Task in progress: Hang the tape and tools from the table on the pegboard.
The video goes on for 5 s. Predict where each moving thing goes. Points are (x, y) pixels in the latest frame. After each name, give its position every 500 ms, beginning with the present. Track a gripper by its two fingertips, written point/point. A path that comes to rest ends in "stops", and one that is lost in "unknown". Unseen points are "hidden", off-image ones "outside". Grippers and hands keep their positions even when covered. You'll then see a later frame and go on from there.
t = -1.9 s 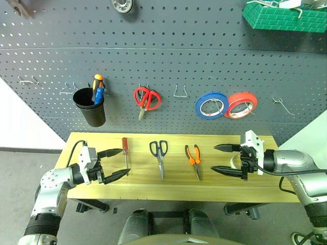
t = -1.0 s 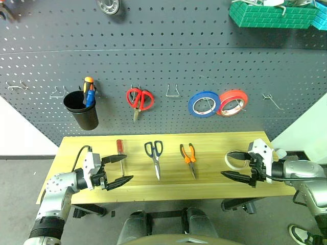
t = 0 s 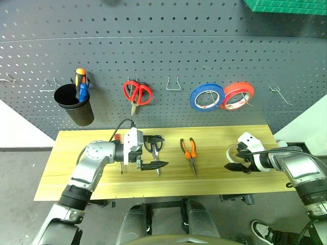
white tape roll: (238, 154) (239, 153) (239, 152) (236, 153) (242, 154) (261, 136) (286, 116) (291, 101) (266, 99) (263, 97) (261, 97)
left gripper: (165, 139)/(169, 163) (176, 150)/(180, 170) (178, 144)/(183, 164) (179, 140)/(184, 161) (176, 142)/(180, 164) (173, 133)/(177, 156) (174, 116)/(179, 142) (173, 106)/(180, 133) (174, 102)/(181, 129) (172, 104)/(179, 130) (159, 114)/(166, 139)
right gripper: (236, 155)/(224, 166) (236, 153)/(224, 163) (231, 151)/(220, 162) (230, 154)/(225, 159) (237, 157)/(234, 160) (253, 140)/(250, 143) (274, 120)/(270, 123) (279, 106)/(275, 108) (256, 103)/(253, 105) (259, 99)/(249, 105) (240, 115)/(228, 122)

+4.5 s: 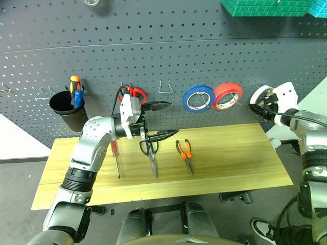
white tape roll: (263, 97) (261, 97) (258, 97) (262, 97) (272, 94) (275, 92) (276, 92) (278, 92) (277, 93) hidden (264, 99)
orange-handled pliers: (186, 156) (186, 156) (186, 156) (187, 155) (190, 153) (189, 152) (189, 151) (189, 151) (185, 138) (188, 76) (192, 48)
blue-handled scissors: (151, 156) (151, 155) (151, 155) (152, 154) (154, 151) (154, 149) (154, 149) (154, 149) (154, 150) (154, 153) (153, 156)
red-handled screwdriver: (116, 157) (116, 157) (116, 156) (117, 155) (118, 151) (118, 149) (117, 149) (118, 149) (118, 150) (118, 153) (118, 156)
left gripper: (172, 104)/(179, 130) (159, 114)/(166, 139) (146, 124)/(153, 149) (135, 131)/(142, 155) (127, 135)/(133, 158) (125, 136)/(132, 158) (127, 137)/(133, 158) (128, 136)/(135, 157) (132, 135)/(138, 157) (137, 126)/(143, 148) (138, 117)/(146, 139)
right gripper: (259, 99)/(249, 105) (240, 115)/(228, 122) (220, 131)/(207, 138) (206, 142)/(192, 149) (199, 141)/(184, 148) (193, 142)/(180, 149) (189, 143)/(179, 150) (188, 149)/(182, 153) (184, 136)/(179, 141) (186, 75)/(179, 78) (187, 49)/(180, 49)

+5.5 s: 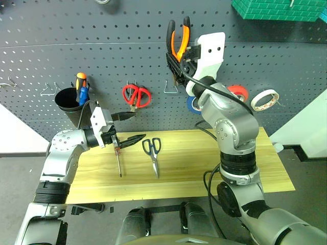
white tape roll: (265, 100) (263, 100) (263, 100) (263, 101) (268, 102) (275, 105) (276, 106) (276, 105) (276, 105) (269, 103) (266, 102)
orange-handled pliers: (177, 52) (174, 61) (172, 81) (172, 86) (176, 86) (182, 86) (184, 86) (184, 85) (184, 85) (178, 85) (174, 85)
red-handled screwdriver: (118, 156) (118, 156) (118, 155) (118, 155) (121, 154) (124, 153) (125, 153) (125, 153) (125, 153) (121, 154) (120, 155)
left gripper: (136, 113)/(147, 134) (137, 111)/(147, 133) (137, 111)/(147, 133) (134, 114)/(145, 135) (128, 124)/(142, 141) (124, 137)/(142, 148) (133, 140)/(151, 150) (144, 144)/(160, 155) (154, 148)/(168, 158) (152, 155)/(164, 156) (152, 158)/(159, 158)
right gripper: (176, 54)/(167, 53) (173, 63)/(165, 62) (179, 68)/(160, 70) (194, 52)/(171, 62) (197, 87)/(185, 105) (196, 122)/(194, 143) (202, 131)/(203, 154) (208, 132)/(208, 154) (214, 132)/(214, 155) (215, 136)/(215, 160) (213, 133)/(214, 157)

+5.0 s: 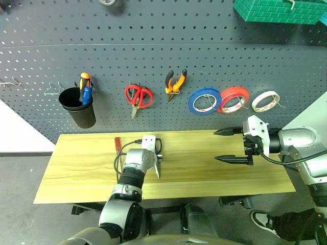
white tape roll: (266, 102) (267, 102) (268, 101) (270, 102) (272, 103) (275, 105) (275, 106) (273, 107) stops
orange-handled pliers: (174, 85) (176, 85) (175, 84) (177, 84) (180, 85) (183, 86) (183, 87) (182, 87) stops
blue-handled scissors: (155, 156) (152, 155) (153, 148) (153, 154) (150, 147) (137, 125) (136, 111) (145, 107) (145, 106) (144, 106) (143, 107)
left gripper: (152, 158)/(159, 158) (150, 159)/(155, 159) (148, 156)/(153, 157) (145, 162)/(148, 164) (141, 153)/(143, 158) (131, 132)/(134, 136) (131, 121)/(135, 124) (140, 117)/(144, 120) (140, 115)/(145, 117) (139, 115)/(143, 118) (135, 116)/(143, 119)
right gripper: (213, 133)/(214, 157) (212, 133)/(213, 157) (211, 133)/(212, 157) (210, 132)/(211, 156) (209, 129)/(210, 153) (206, 122)/(206, 146) (206, 107)/(206, 132) (208, 100)/(207, 126) (209, 101)/(208, 127) (209, 103)/(208, 129) (209, 106)/(208, 131)

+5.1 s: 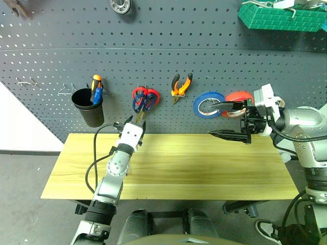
white tape roll: (271, 107) (271, 107) (272, 107) hidden (277, 108) (284, 105) (282, 103) (281, 102) (281, 102) (282, 102) (281, 105)
orange-handled pliers: (180, 89) (180, 89) (181, 89) (186, 89) (185, 87) (189, 82) (187, 81) (185, 81) (185, 81) (185, 81) (186, 84)
blue-handled scissors: (143, 108) (144, 109) (148, 109) (150, 108) (147, 107) (148, 103) (147, 103) (147, 103) (144, 103) (145, 103) (147, 105)
red-handled screwdriver: (125, 155) (125, 155) (125, 155) (127, 154) (126, 152) (126, 150) (126, 149) (125, 150) (124, 155) (112, 161) (105, 151)
left gripper: (132, 115)/(145, 120) (112, 116)/(136, 126) (92, 145)/(121, 147) (98, 142)/(124, 141) (105, 142)/(128, 142) (111, 142)/(132, 141) (114, 142)/(132, 141) (117, 141)/(130, 140) (121, 146)/(127, 146) (112, 149)/(118, 150) (104, 139)/(112, 141)
right gripper: (209, 106)/(208, 132) (211, 107)/(209, 133) (207, 111)/(211, 137) (202, 117)/(207, 141) (178, 130)/(180, 151) (174, 138)/(175, 158) (176, 133)/(176, 152) (178, 126)/(176, 145) (178, 130)/(178, 150) (181, 122)/(182, 143) (188, 112)/(189, 136)

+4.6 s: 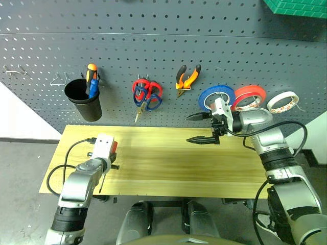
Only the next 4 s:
white tape roll: (283, 102) (280, 106) (278, 110) (277, 114) (276, 115) (276, 115) (276, 115) (276, 114) (275, 112)
orange-handled pliers: (186, 81) (186, 85) (186, 89) (188, 92) (188, 93) (188, 93) (188, 93) (187, 92) (185, 91)
blue-handled scissors: (145, 103) (147, 105) (149, 108) (152, 109) (152, 110) (153, 110) (153, 110) (152, 110) (150, 109)
red-handled screwdriver: (108, 164) (104, 147) (100, 131) (89, 99) (84, 36) (93, 67) (96, 82) (95, 93) (91, 92)
left gripper: (109, 152)/(115, 153) (103, 136)/(111, 138) (97, 121)/(107, 123) (84, 85)/(96, 89) (78, 22)/(91, 24) (89, 55)/(99, 56) (90, 68)/(103, 71) (79, 72)/(109, 82) (90, 117)/(114, 128)
right gripper: (185, 119)/(186, 140) (188, 111)/(190, 135) (192, 102)/(195, 130) (193, 95)/(197, 124) (194, 91)/(196, 119) (196, 93)/(197, 121) (198, 96)/(198, 124) (200, 101)/(200, 128) (203, 117)/(204, 141)

